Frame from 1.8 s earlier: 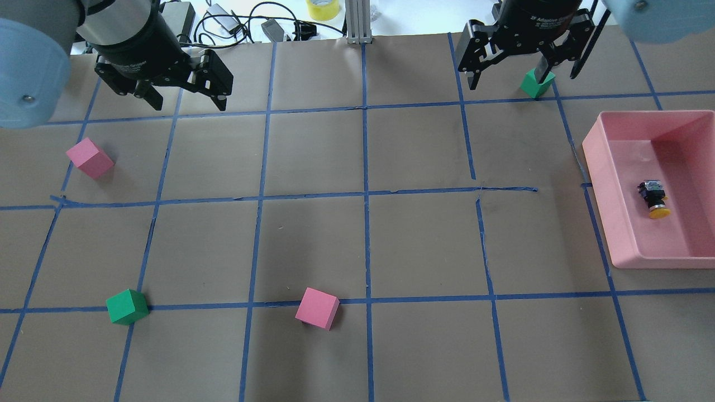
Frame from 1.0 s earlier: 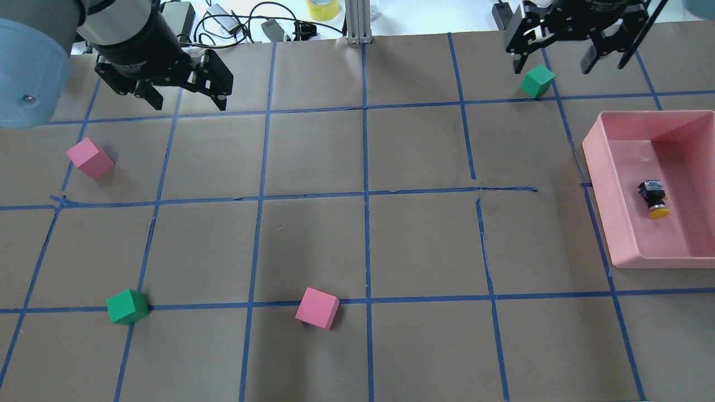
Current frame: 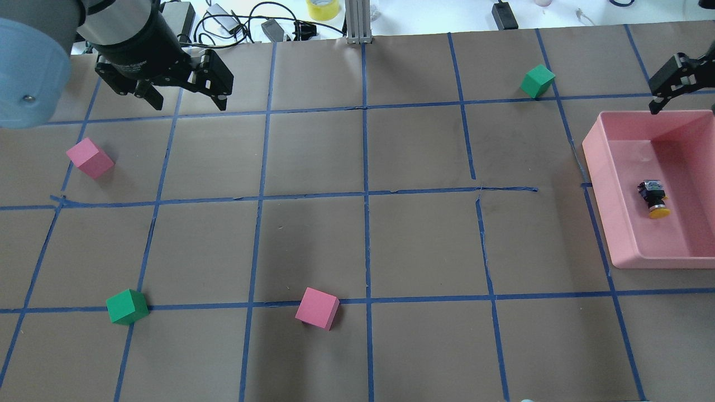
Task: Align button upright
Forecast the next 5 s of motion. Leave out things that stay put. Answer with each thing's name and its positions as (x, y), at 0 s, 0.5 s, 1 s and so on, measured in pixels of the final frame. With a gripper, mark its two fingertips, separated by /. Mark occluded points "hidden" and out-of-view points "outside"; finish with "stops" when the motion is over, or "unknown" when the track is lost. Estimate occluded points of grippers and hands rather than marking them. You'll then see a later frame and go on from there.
robot's right gripper: (646, 112)/(702, 115) (668, 123)/outside (652, 139)/(700, 141) (638, 154)/(683, 154) (633, 161)/(677, 162) (631, 161)/(673, 162) (623, 166)/(665, 166) (620, 168)/(660, 169) (618, 169)/(659, 169) (616, 176)/(656, 176) (615, 180)/(655, 180)

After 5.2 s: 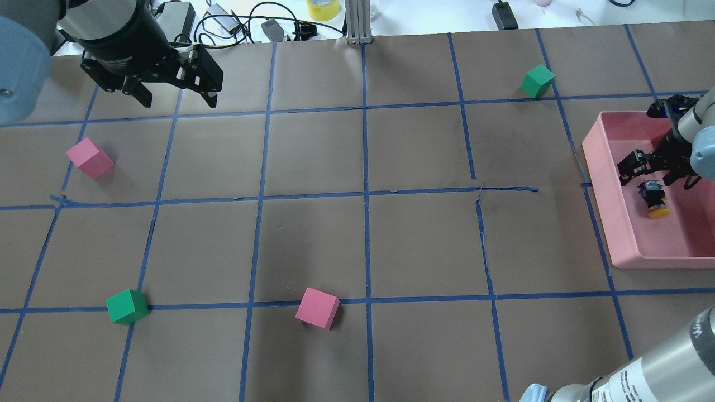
black push button with yellow cap: (654, 198) (652, 200) (649, 202) (650, 199) (656, 191) (668, 148) (616, 114) (510, 117) (432, 142) (375, 168) (356, 180)
robot's right gripper: (614, 182)/(654, 182) (613, 190)/(652, 191) (619, 193)/(645, 193) (625, 190)/(642, 191) (635, 177)/(653, 178) (649, 138)/(669, 138) (606, 97)/(627, 96) (495, 104)/(515, 105) (404, 135)/(422, 137) (351, 161)/(368, 163) (343, 169)/(360, 170)

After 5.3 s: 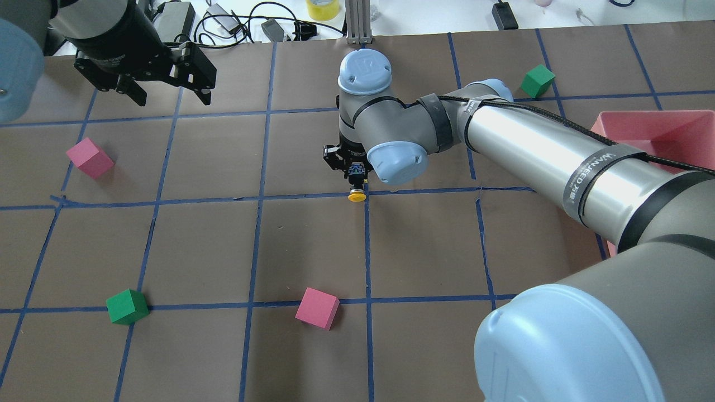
robot's left gripper: (146, 100)/(206, 99) (145, 99)/(206, 98) (145, 98)/(205, 97) (145, 98)/(206, 97) (145, 99)/(205, 98) (145, 99)/(206, 98) (144, 96)/(205, 95) (163, 118)/(220, 116) (202, 142)/(253, 137) (238, 169)/(283, 162) (286, 188)/(327, 181)
robot's right gripper: (344, 172)/(361, 172) (346, 180)/(363, 180) (347, 180)/(363, 181) (347, 182)/(363, 182) (345, 183)/(366, 183) (338, 172)/(377, 171) (386, 139)/(430, 139) (461, 124)/(511, 121) (483, 119)/(538, 114) (476, 119)/(530, 115) (478, 120)/(532, 117)

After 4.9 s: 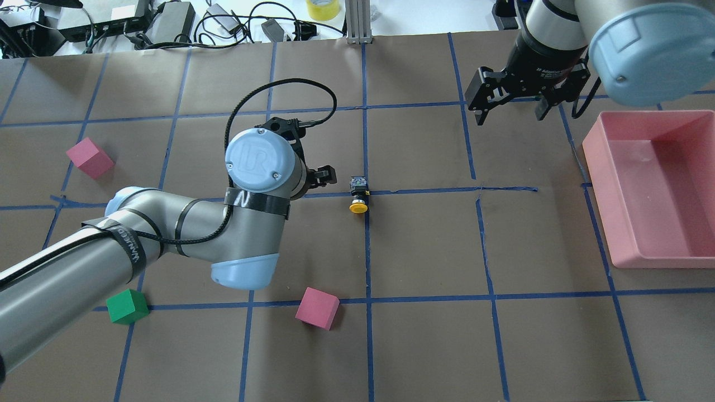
black push button with yellow cap: (359, 194) (359, 194) (359, 194) hidden hidden hidden hidden (324, 133) (326, 133) (339, 142) (358, 158)
robot's left gripper: (280, 187)/(321, 179) (314, 190)/(354, 184) (328, 192)/(367, 190) (334, 198)/(369, 197) (341, 200)/(365, 200) (345, 190)/(360, 190) (331, 163)/(346, 163) (318, 144)/(334, 140) (321, 144)/(335, 134) (342, 145)/(350, 131) (365, 165)/(369, 150)

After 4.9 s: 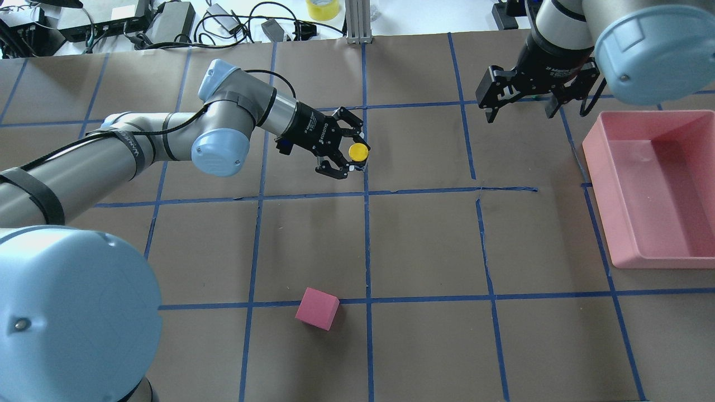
black push button with yellow cap: (357, 156) (363, 167) (363, 174) stops
robot's left gripper: (363, 162)/(367, 148) (369, 175)/(373, 162) (367, 179)/(371, 166) (355, 180)/(365, 149) (328, 144)/(344, 104) (287, 119)/(317, 73) (216, 104)/(270, 82) (170, 97)/(229, 101) (154, 95)/(212, 98) (156, 104)/(213, 107) (159, 116)/(215, 118)

